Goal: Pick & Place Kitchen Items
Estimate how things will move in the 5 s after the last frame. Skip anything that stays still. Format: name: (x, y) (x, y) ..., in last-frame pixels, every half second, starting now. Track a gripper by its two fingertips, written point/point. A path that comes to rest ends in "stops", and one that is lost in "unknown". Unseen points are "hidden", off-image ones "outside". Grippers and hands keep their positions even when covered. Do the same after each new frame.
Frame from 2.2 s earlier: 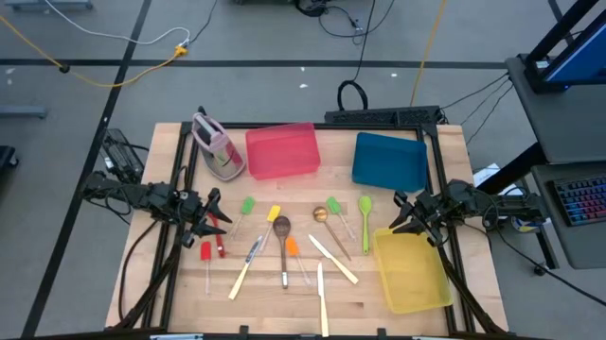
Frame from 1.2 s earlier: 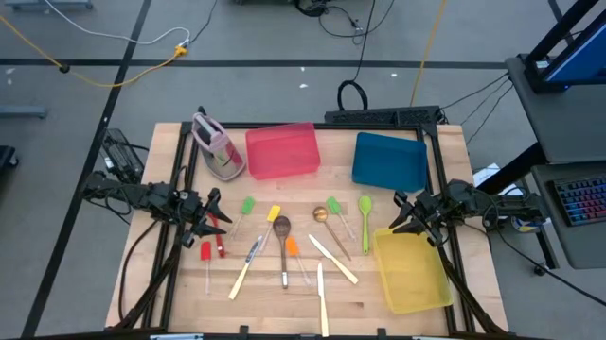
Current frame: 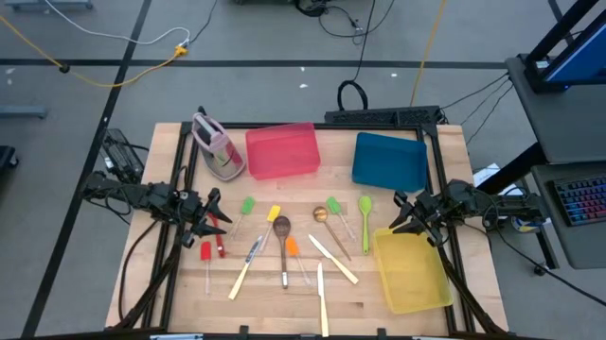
robot's left gripper: (231, 223)/(226, 233) (231, 223)/(226, 233) (231, 223)/(226, 233) (231, 223)/(226, 233) (230, 217)/(225, 227) (231, 190)/(230, 200) (245, 189)/(245, 199) (261, 210)/(264, 220) (256, 253)/(262, 260) (241, 273)/(249, 279) (237, 275)/(245, 281)
robot's right gripper: (392, 233)/(389, 230) (392, 233)/(389, 230) (392, 233)/(389, 230) (391, 211)/(389, 207) (398, 197)/(397, 192) (384, 194)/(384, 184) (376, 194)/(376, 184) (370, 201)/(369, 192) stops

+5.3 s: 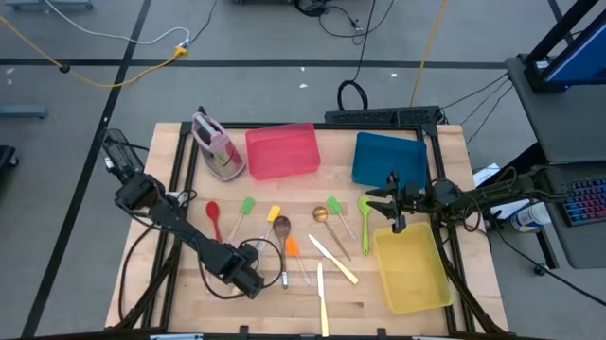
cream-handled knife: (246, 268) (251, 261) (258, 230) (278, 199) (287, 155) (287, 141) (285, 148) (283, 156) (287, 166) (288, 172) (289, 176)
pink plastic tray: (282, 151) (282, 151) (282, 151) (282, 151) (282, 151) (282, 151) (282, 152) (282, 152) (283, 158) (285, 163) (286, 166)
robot's left gripper: (240, 274)/(245, 279) (244, 265)/(245, 267) (256, 240)/(257, 241) (273, 207)/(274, 208) (280, 160)/(281, 162) (277, 148)/(279, 149) (273, 160)/(274, 162) (273, 161)/(274, 164) (277, 168)/(279, 172) (279, 172)/(282, 180) (280, 166)/(284, 176)

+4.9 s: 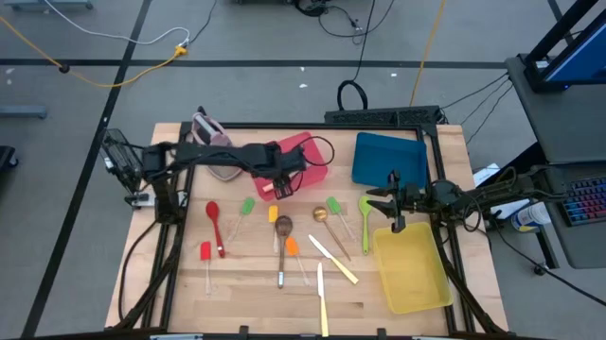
robot's left gripper: (280, 166)/(283, 176) (275, 191)/(280, 200) (246, 206)/(253, 215) (240, 219)/(247, 227) (261, 226)/(268, 233) (276, 228)/(282, 236) stops
robot's right gripper: (368, 204)/(367, 196) (367, 205)/(366, 197) (366, 205)/(366, 197) (366, 205)/(366, 197) (366, 205)/(366, 197) (366, 205)/(366, 197) (362, 221)/(360, 212) (332, 251)/(331, 244) (338, 273)/(338, 265) (336, 269)/(338, 261) (334, 260)/(336, 252)

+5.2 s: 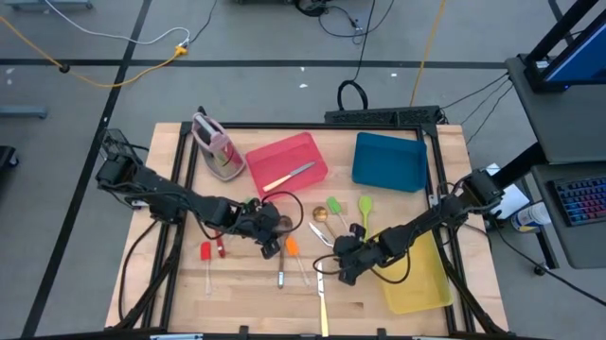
cream-handled knife: (333, 247) (337, 246) (336, 243) (335, 243) (331, 241) (320, 203) (303, 165) (294, 159) (299, 160) (302, 165) (305, 170)
robot's right gripper: (336, 259)/(338, 251) (334, 253)/(336, 245) (335, 249)/(337, 241) (341, 246)/(343, 242) (332, 249)/(332, 247) (320, 199)/(320, 196) (303, 163)/(304, 160) (297, 158)/(298, 156) (302, 162)/(303, 160) (307, 171)/(308, 169) (309, 173)/(311, 170)

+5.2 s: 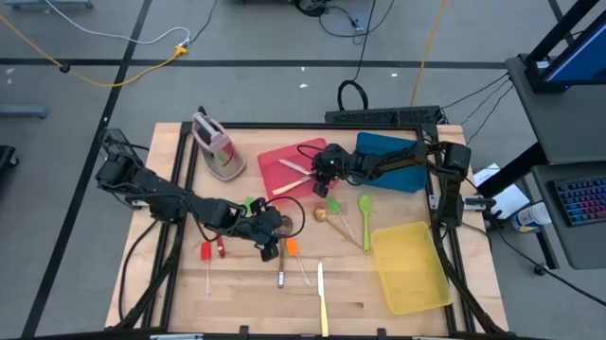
robot's left gripper: (282, 224)/(285, 235) (282, 224)/(285, 235) (282, 224)/(285, 235) (282, 226)/(285, 236) (281, 232)/(283, 243) (281, 234)/(284, 245) (284, 234)/(286, 245) (291, 241)/(293, 253) (292, 242)/(294, 253) (294, 235)/(295, 247) (295, 230)/(297, 241)
robot's right gripper: (309, 173)/(311, 169) (308, 174)/(311, 168) (301, 173)/(304, 165) (296, 184)/(297, 175) (299, 214)/(298, 204) (315, 259)/(310, 249) (332, 294)/(324, 285) (337, 305)/(329, 295) (329, 299)/(325, 288) (317, 305)/(316, 294) (318, 311)/(321, 302)

